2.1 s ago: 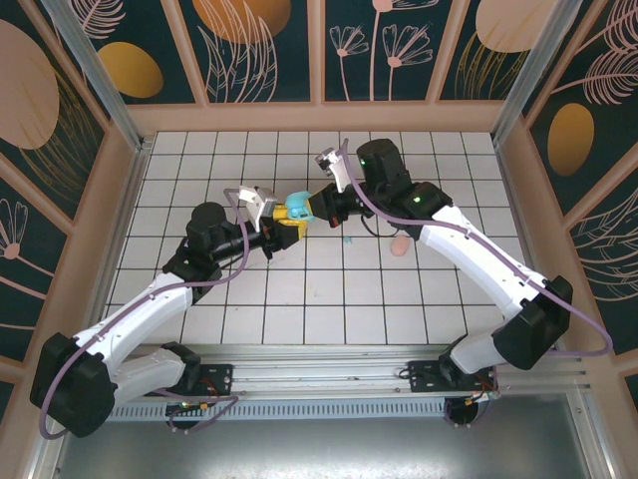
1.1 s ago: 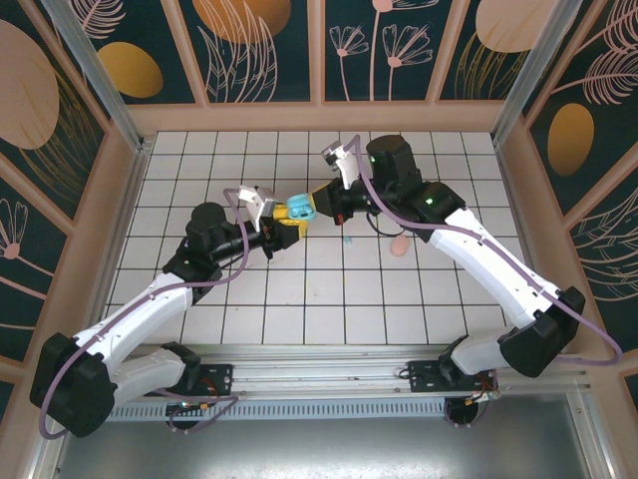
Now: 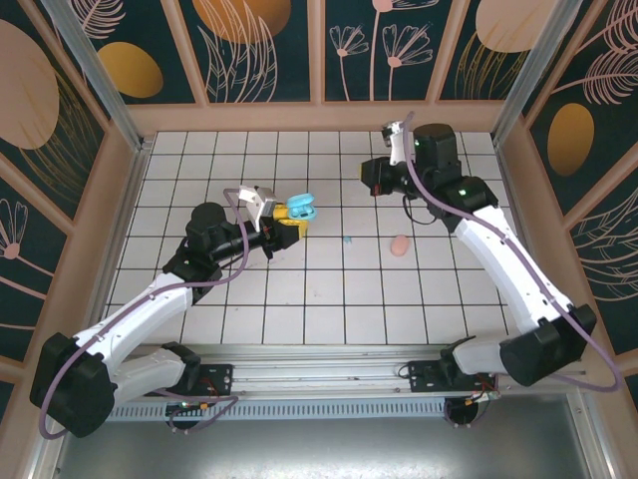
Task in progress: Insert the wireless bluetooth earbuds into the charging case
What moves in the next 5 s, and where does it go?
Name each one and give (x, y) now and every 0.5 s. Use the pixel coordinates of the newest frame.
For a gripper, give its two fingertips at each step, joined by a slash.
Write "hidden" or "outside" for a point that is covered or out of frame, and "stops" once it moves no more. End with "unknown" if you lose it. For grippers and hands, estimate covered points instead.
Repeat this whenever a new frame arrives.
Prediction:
blue earbud: (347, 239) (347, 239) (347, 239) (347, 241) (348, 243) (349, 244) (348, 247) (347, 251) (347, 253) hidden hidden
robot's right gripper: (360, 170)/(360, 170) (363, 202)/(363, 202) (344, 220)/(348, 220) (344, 229)/(346, 229) (345, 238)/(348, 238) (344, 240)/(349, 239) (345, 245)/(350, 244) (345, 247)/(351, 246) (345, 238)/(351, 235) (344, 248)/(349, 245) (345, 253)/(350, 250)

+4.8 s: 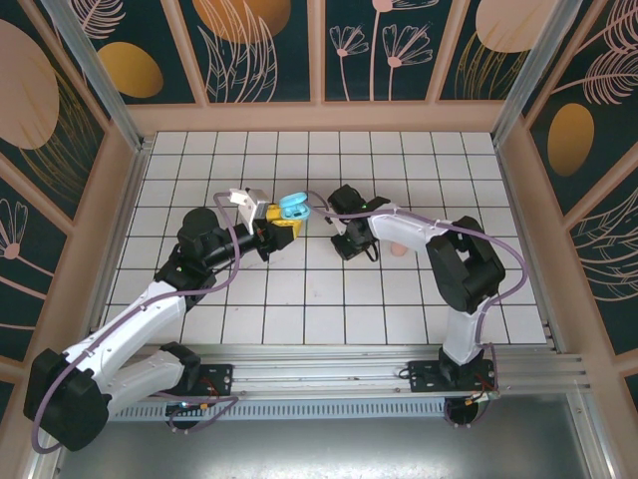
blue earbud: hidden hidden hidden hidden hidden hidden (304, 214) (295, 212) (290, 212) (289, 213) hidden
robot's right gripper: (345, 251)/(350, 248) (345, 253)/(350, 250) (345, 255)/(350, 252) (349, 251)/(352, 250) (358, 236)/(359, 236) (351, 210)/(351, 210) (315, 212)/(316, 212) (301, 208)/(302, 208) (292, 210)/(292, 210) stops

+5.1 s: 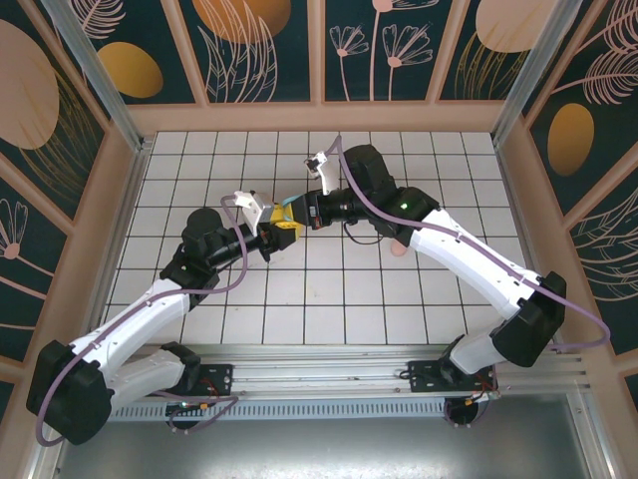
blue charging case: (296, 209) (296, 210) (296, 210) (295, 210) (295, 210) (295, 210) (296, 211) (298, 210) (300, 207) (302, 203) (311, 195)
robot's left gripper: (294, 212)/(301, 221) (294, 212)/(301, 222) (293, 211)/(300, 221) (293, 211)/(300, 220) (293, 210)/(300, 220) (292, 210)/(300, 219) (293, 210)/(300, 220) (296, 209)/(302, 219) (299, 206)/(305, 215) (303, 202)/(309, 212) (294, 195)/(307, 213)
robot's right gripper: (289, 211)/(291, 211) (287, 213)/(289, 213) (285, 212)/(291, 211) (285, 211)/(292, 209) (285, 209)/(293, 207) (287, 206)/(295, 204) (319, 175)/(327, 173) (318, 199)/(327, 203) (314, 191)/(321, 197) (305, 195)/(311, 202) (309, 190)/(311, 193)

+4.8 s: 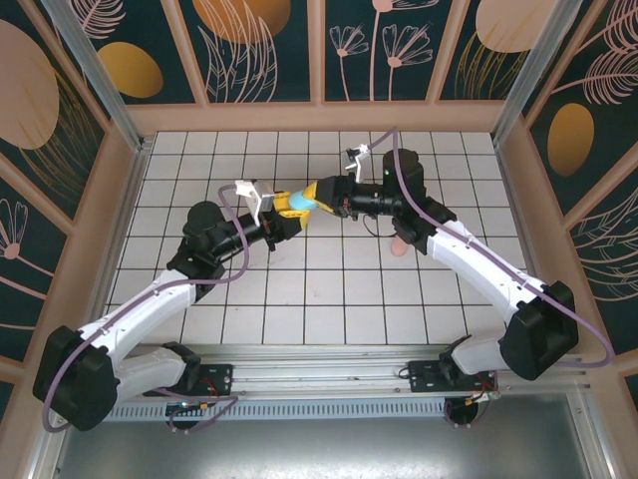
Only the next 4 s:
blue charging case: (303, 202) (323, 185) (333, 233) (336, 237) (344, 238) stops
robot's left gripper: (301, 200)/(307, 209) (276, 189)/(303, 214) (260, 201)/(291, 218) (249, 202)/(283, 217) (223, 183)/(263, 192) (181, 207)/(219, 202) (168, 209)/(205, 202) (169, 227)/(205, 221) (172, 220)/(208, 216)
robot's right gripper: (307, 194)/(309, 197) (327, 178)/(330, 181) (333, 224)/(337, 227) (335, 229)/(343, 233) (352, 193)/(374, 201) (430, 201)/(463, 209) (429, 218)/(463, 222) stops

